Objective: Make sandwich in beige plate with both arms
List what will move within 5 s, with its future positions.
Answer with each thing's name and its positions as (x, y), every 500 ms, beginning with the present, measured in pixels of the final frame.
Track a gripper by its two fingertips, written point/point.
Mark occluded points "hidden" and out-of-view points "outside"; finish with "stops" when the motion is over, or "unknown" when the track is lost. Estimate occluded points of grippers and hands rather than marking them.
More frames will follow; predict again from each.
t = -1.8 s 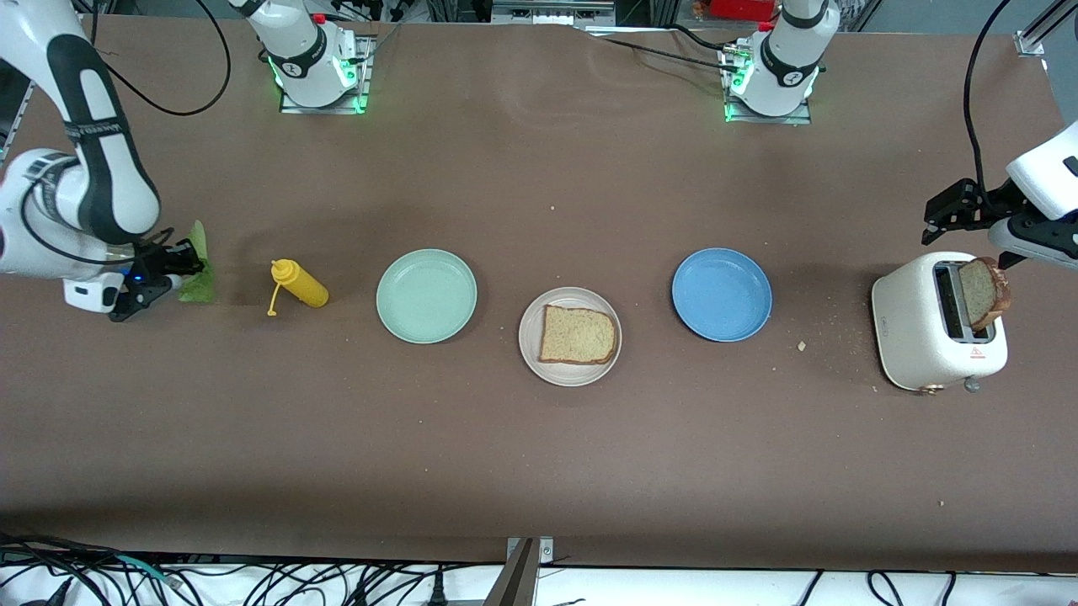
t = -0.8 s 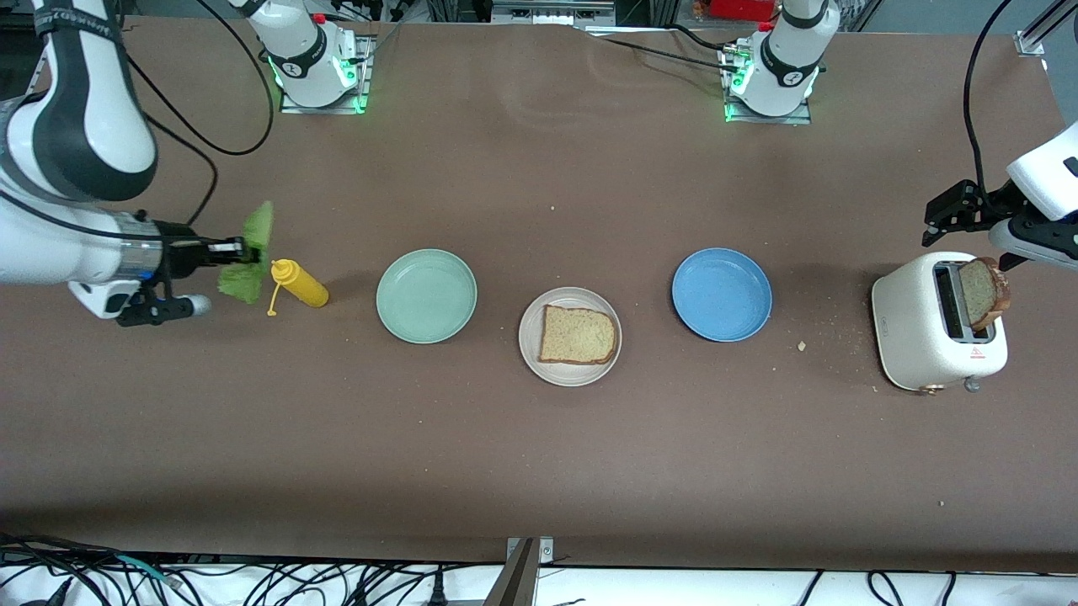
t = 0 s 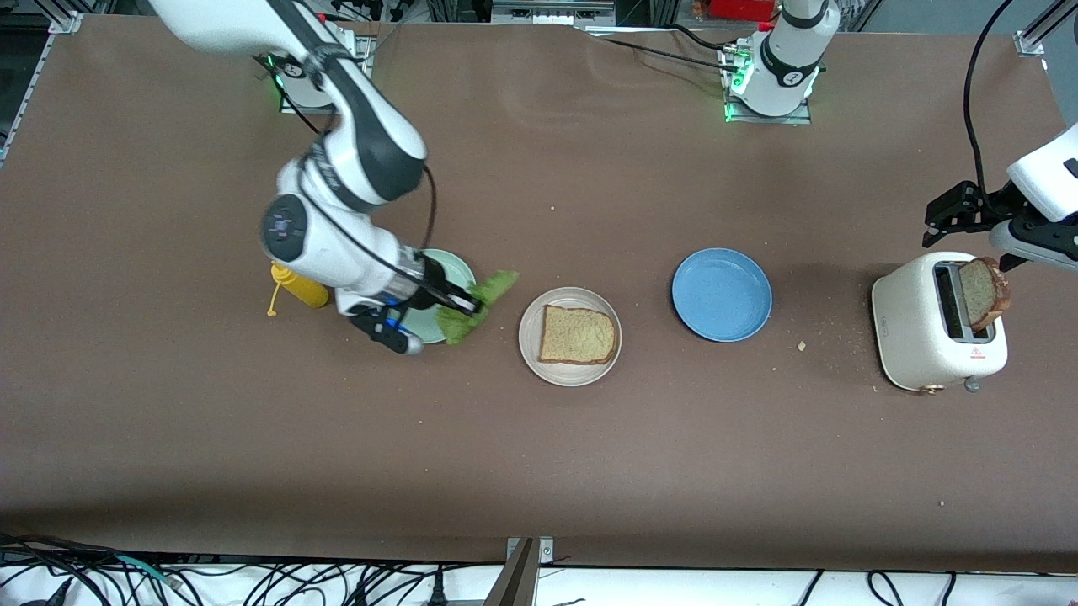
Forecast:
green lettuce leaf: (475, 306) (551, 338) (562, 331) stops
robot's left gripper: (928, 241)/(999, 263) (929, 241)/(1000, 263) (930, 241)/(1001, 263) (930, 241)/(1001, 263) (930, 241)/(1001, 263) (934, 242)/(1005, 263) (963, 243)/(1033, 265) (1002, 258)/(1071, 278) (1010, 269)/(1074, 283) (995, 278)/(1054, 292) (990, 289)/(1045, 299)
robot's right gripper: (471, 305)/(475, 307) (553, 340)/(556, 343) (563, 331)/(565, 334) (553, 322)/(561, 332) (532, 304)/(560, 335) (461, 282)/(498, 314) (261, 248)/(310, 268) (143, 262)/(197, 273) (130, 284)/(185, 290) (93, 267)/(153, 274) (73, 253)/(140, 262)

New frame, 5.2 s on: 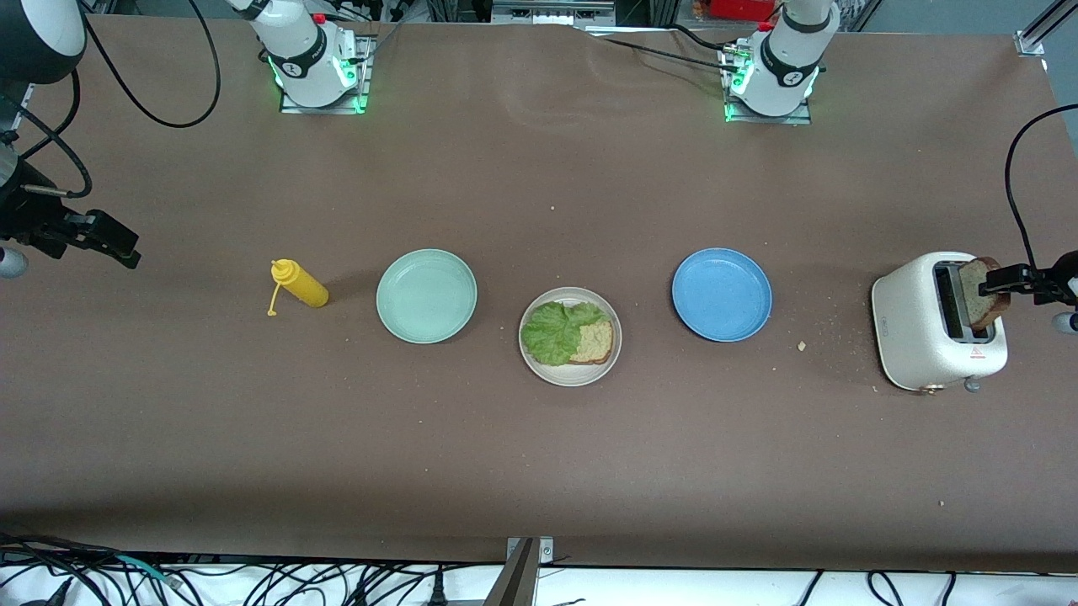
bread slice with brown crust: (982, 293) (985, 293) (991, 294) (1013, 297) (939, 303) (838, 302) (736, 298) (644, 299) (596, 307) (584, 306) (581, 308)
robot's left gripper: (983, 290)/(1034, 298) (985, 293)/(1001, 295) (997, 295)/(1003, 296) (1038, 288)/(1044, 289) (971, 296)/(977, 298) (846, 303)/(850, 305) (732, 296)/(736, 297) (658, 301)/(661, 302) (601, 307)/(603, 309) (594, 307)/(596, 308) (583, 311)/(585, 312)

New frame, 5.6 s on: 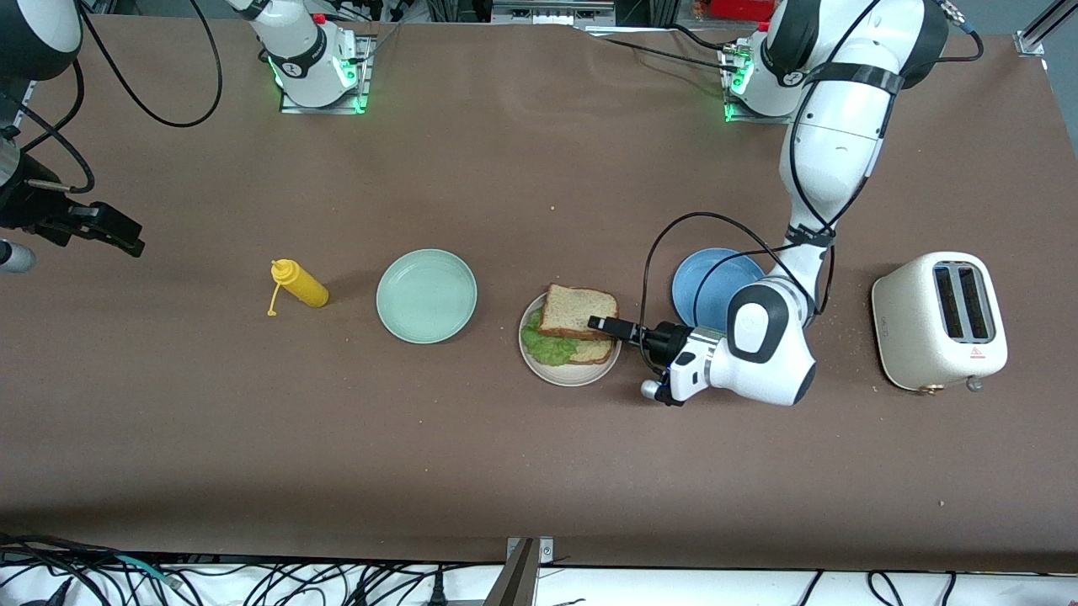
robot's left gripper: (590, 320)/(608, 329) (638, 361)/(660, 368) (722, 386)/(752, 393) (812, 376)/(859, 391) (886, 342)/(947, 356) (882, 252)/(949, 262) (922, 203)/(993, 212) (922, 204)/(992, 210) (927, 205)/(996, 211) (927, 207)/(996, 212) (919, 212)/(987, 218)

